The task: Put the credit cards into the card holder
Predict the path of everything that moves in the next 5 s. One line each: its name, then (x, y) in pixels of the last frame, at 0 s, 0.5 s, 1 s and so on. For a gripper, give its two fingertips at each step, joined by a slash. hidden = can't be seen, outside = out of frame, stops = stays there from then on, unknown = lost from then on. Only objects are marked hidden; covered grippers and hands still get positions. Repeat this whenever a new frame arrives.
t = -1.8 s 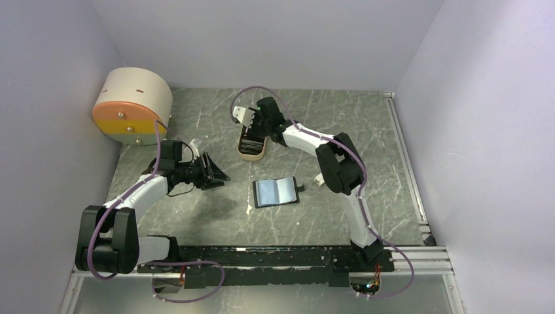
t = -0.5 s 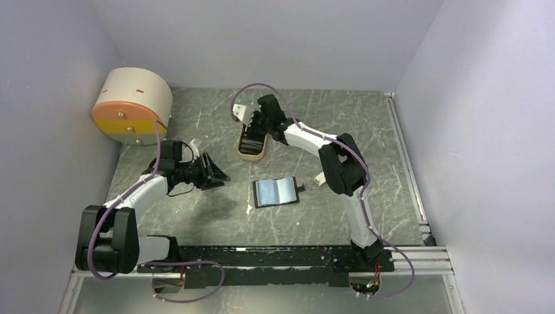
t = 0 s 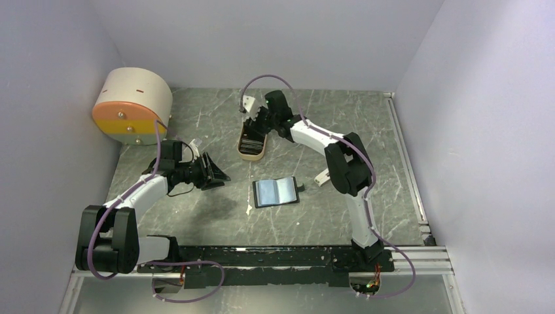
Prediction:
robot's right gripper: (252, 128)/(256, 119) (249, 110)/(259, 101) (252, 125)/(258, 120) (250, 125)/(257, 121) (250, 127)/(256, 124) (250, 127)/(255, 124) (248, 129)/(253, 125) (248, 129)/(253, 126) (245, 132)/(250, 127) (248, 129)/(253, 124) (245, 131)/(249, 127)

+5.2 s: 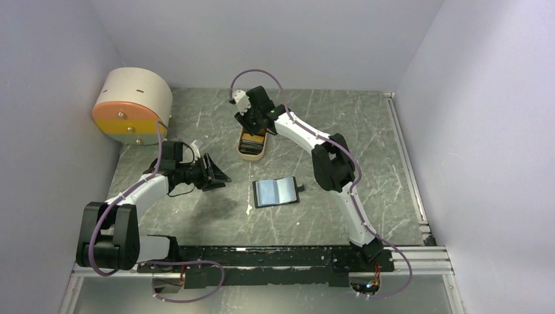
robot's right gripper: (246, 131)/(250, 126) (247, 130)/(251, 125) (249, 129)/(253, 124) (247, 132)/(253, 123) (249, 130)/(256, 117) (252, 127)/(256, 118) (253, 124)/(255, 119) stops

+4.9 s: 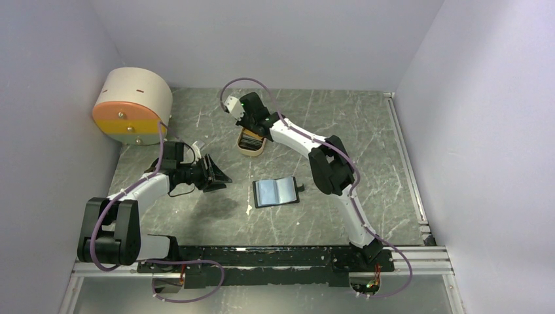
orange credit card: (253, 133) (255, 130) (257, 126) (270, 148) (283, 173) (283, 182) (282, 190) stops
robot's left gripper: (226, 185)/(231, 180) (226, 185)/(231, 180) (227, 184)/(230, 181) (245, 184)/(245, 184) (260, 190)/(260, 190) (262, 191)/(262, 191) (257, 193)/(257, 193) stops
robot's right gripper: (253, 122)/(253, 122) (253, 120)/(253, 120) (257, 122)/(257, 122) (275, 149)/(275, 149) (283, 169)/(283, 169) (282, 179)/(282, 179) (283, 183)/(283, 183) stops

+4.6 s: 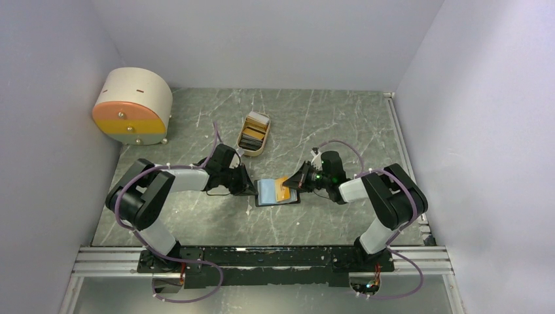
orange credit card: (283, 190) (282, 190) (281, 190) (281, 191) (282, 191) (279, 192) (271, 195) stops
robot's right gripper: (284, 183)/(284, 183) (283, 184)/(283, 184) (282, 184)/(282, 184) (280, 185)/(283, 188) (287, 182)/(293, 184) (276, 186)/(283, 188) (268, 189)/(274, 191) (275, 178)/(284, 178) (294, 174)/(299, 173) (298, 179)/(302, 178) (299, 179)/(302, 179)

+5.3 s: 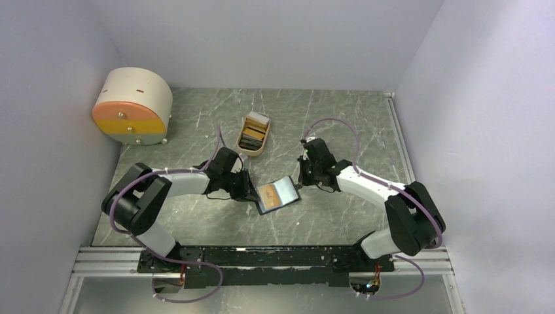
robot's left gripper: (258, 200)/(260, 199) (257, 199)/(259, 198) (257, 198)/(259, 198) (248, 197)/(252, 194) (249, 202)/(257, 196) (257, 197)/(263, 190) (272, 182)/(276, 175) (280, 184)/(283, 180) (271, 187)/(274, 185) (250, 166)/(254, 164) (246, 192)/(246, 192)
robot's right gripper: (300, 180)/(300, 180) (289, 181)/(289, 181) (279, 184)/(279, 184) (266, 191)/(266, 191) (270, 184)/(270, 184) (281, 184)/(281, 184) (286, 190)/(286, 190) (286, 192)/(286, 192) (278, 191)/(278, 191) (282, 190)/(282, 190) (283, 190)/(283, 190)

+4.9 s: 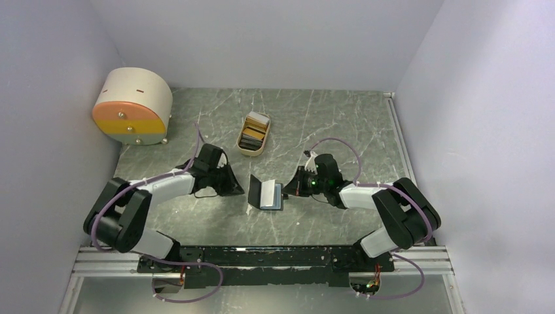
robot's left gripper: (243, 191)/(244, 191) (264, 188)/(264, 188) (268, 192)/(269, 192) stops

